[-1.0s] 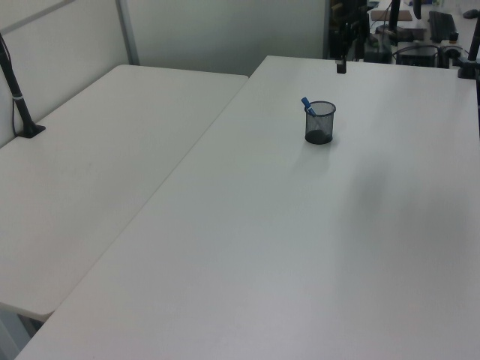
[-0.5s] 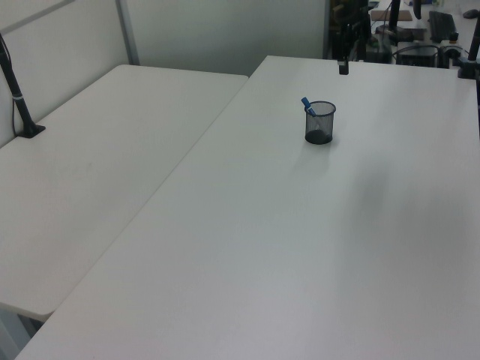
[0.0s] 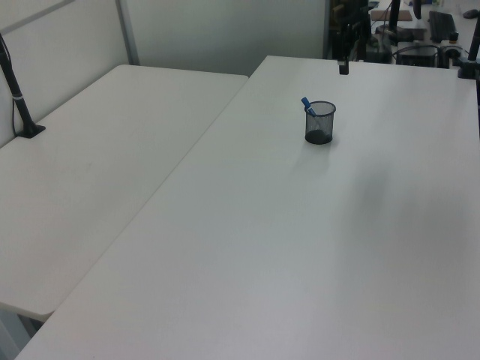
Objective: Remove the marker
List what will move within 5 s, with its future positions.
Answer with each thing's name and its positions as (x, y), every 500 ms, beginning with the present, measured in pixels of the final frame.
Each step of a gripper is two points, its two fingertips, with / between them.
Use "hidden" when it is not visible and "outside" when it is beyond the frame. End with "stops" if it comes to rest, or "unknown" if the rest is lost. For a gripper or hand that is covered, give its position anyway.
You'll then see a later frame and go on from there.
blue and white marker: (316, 117) (316, 117) (316, 117) (316, 117) (316, 117) (316, 117) (316, 118) (315, 119) (311, 104) (313, 76) (335, 111)
gripper: (361, 60)/(344, 74) (361, 60)/(345, 74) (358, 60)/(341, 74) (339, 68)/(323, 80) (313, 88)/(297, 99) (310, 94)/(297, 103) (306, 103)/(299, 109) (303, 105)/(301, 108) (299, 90)/(296, 93) (299, 49)/(296, 51) (317, 91)/(314, 93)

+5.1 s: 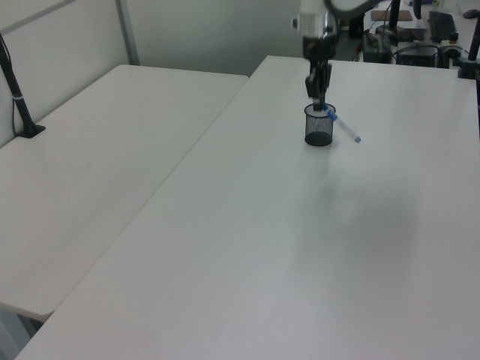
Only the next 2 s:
blue and white marker: (341, 123) (346, 169) (343, 184) stops
gripper: (320, 108)/(318, 111) (324, 160)/(322, 163) (325, 161)/(322, 167) (324, 149)/(317, 163) (332, 95)/(322, 109)

